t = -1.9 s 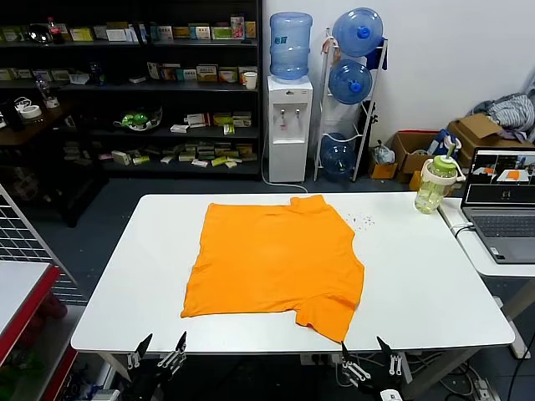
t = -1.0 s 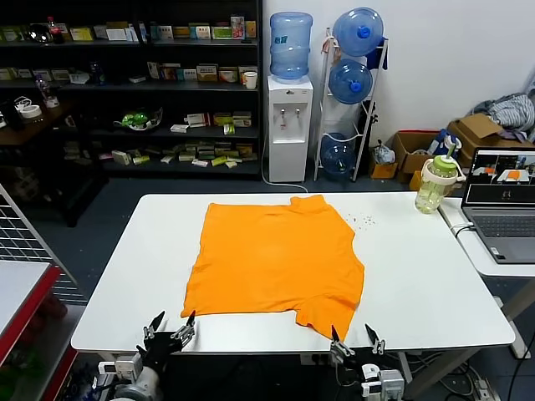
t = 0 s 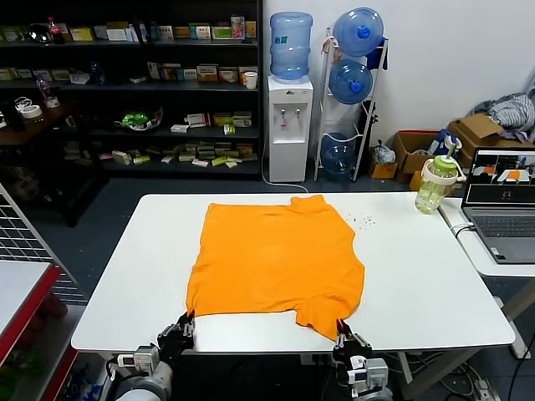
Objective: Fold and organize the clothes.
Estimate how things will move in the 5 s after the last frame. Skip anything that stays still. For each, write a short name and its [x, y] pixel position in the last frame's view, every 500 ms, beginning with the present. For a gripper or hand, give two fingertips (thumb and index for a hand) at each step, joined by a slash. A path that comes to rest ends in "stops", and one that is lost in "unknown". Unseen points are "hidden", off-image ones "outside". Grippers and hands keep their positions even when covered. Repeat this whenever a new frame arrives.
orange T-shirt: [278, 261] [278, 268] [280, 265] [282, 261] [282, 259] [282, 258] [282, 258] [282, 258] [281, 267] [280, 277] [279, 286]
left gripper: [189, 312]/[194, 311] [187, 317]/[190, 316] [191, 299]/[194, 298] [195, 281]/[198, 280] [192, 268]/[199, 268] [183, 276]/[203, 276] [181, 286]/[208, 286] [186, 291]/[211, 291] [184, 301]/[203, 300] [183, 311]/[194, 310] [181, 321]/[185, 319]
right gripper: [338, 320]/[342, 319] [349, 326]/[352, 326] [348, 303]/[351, 303] [347, 281]/[350, 281] [338, 262]/[345, 261] [340, 266]/[362, 264] [347, 280]/[374, 278] [349, 292]/[371, 291] [360, 304]/[375, 302] [370, 315]/[379, 313] [380, 326]/[383, 324]

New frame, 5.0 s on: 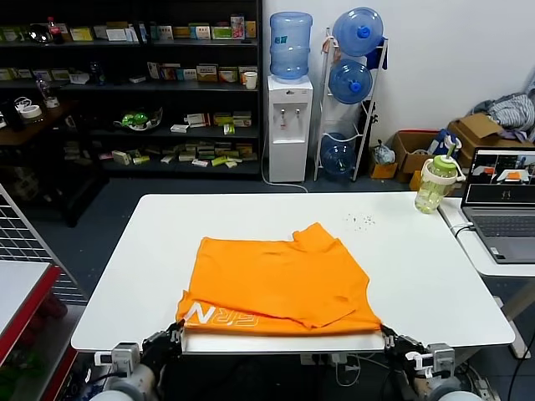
orange T-shirt: [279, 286] [279, 288] [279, 289] [279, 289] [279, 289] [279, 289] [278, 289] [277, 287] [275, 293] [275, 302] [277, 306]
left gripper: [181, 321]/[185, 319] [164, 306]/[185, 307] [177, 267]/[203, 266] [195, 240]/[218, 240] [200, 239]/[219, 241] [206, 239]/[214, 241] [206, 239]/[208, 240] [201, 236]/[204, 236] [197, 248]/[201, 247] [196, 264]/[201, 263] [188, 275]/[200, 278]
right gripper: [380, 326]/[383, 324] [368, 304]/[387, 301] [344, 254]/[369, 253] [323, 228]/[342, 226] [317, 234]/[334, 231] [317, 237]/[323, 235] [318, 237]/[322, 236] [327, 230]/[329, 229] [341, 248]/[344, 247] [348, 265]/[353, 264] [348, 274]/[363, 273]

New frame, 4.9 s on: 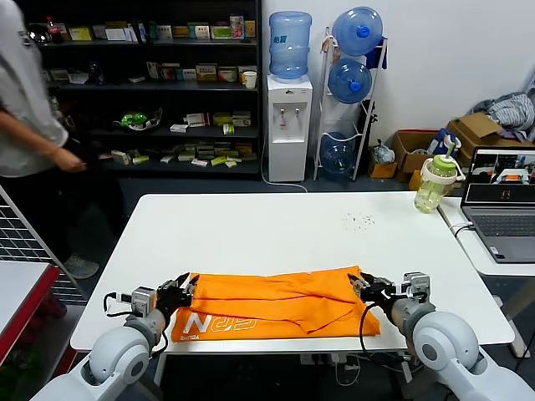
orange T-shirt: [277, 306] [277, 306] [277, 306] [277, 306] [258, 303] [216, 298] [178, 293] [196, 292] [208, 292] stops
left gripper: [189, 272]/[199, 275] [182, 286]/[204, 289] [182, 295]/[204, 298] [191, 297]/[199, 296] [174, 289]/[180, 287] [134, 279]/[138, 278] [109, 271]/[113, 270] [169, 269]/[173, 269] [217, 265]/[224, 265] [227, 260]/[242, 261] [177, 277]/[203, 279]
right gripper: [348, 273]/[361, 272] [348, 279]/[373, 278] [349, 283]/[380, 281] [349, 284]/[380, 282] [345, 281]/[376, 280] [338, 278]/[368, 277] [330, 276]/[359, 274] [330, 278]/[360, 277] stops
passer-by's hand: [84, 163]/[83, 170] [218, 163]/[215, 169] [298, 163]/[294, 169] outside outside outside outside outside outside outside outside

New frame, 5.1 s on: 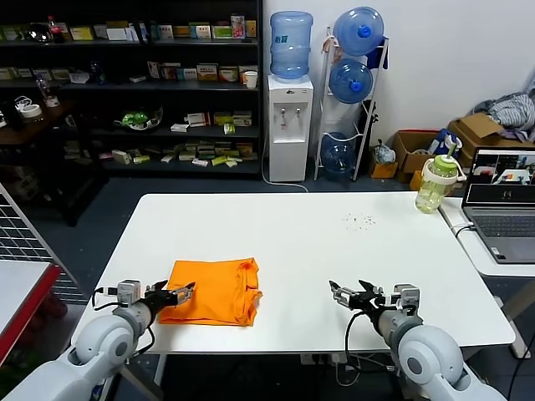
orange T-shirt: [211, 292] [211, 292] [211, 292] [203, 291] [182, 288] [143, 283] [153, 278] [228, 277] [282, 276] [293, 278] [294, 279]
left gripper: [167, 281]/[195, 282] [163, 282]/[186, 286] [173, 286]/[182, 287] [165, 280]/[171, 281] [146, 273]/[150, 273] [110, 263]/[114, 264] [161, 257]/[165, 258] [260, 254]/[263, 255] [316, 251]/[319, 252] [308, 243]/[314, 243] [219, 253]/[241, 251]
right gripper: [329, 281]/[359, 280] [331, 281]/[361, 280] [331, 282]/[361, 281] [328, 280]/[359, 279] [326, 278]/[356, 277] [326, 276]/[355, 276] [332, 279]/[362, 279] [341, 284]/[372, 285] [345, 284]/[375, 286] [351, 278]/[382, 276] [381, 279]/[414, 275]

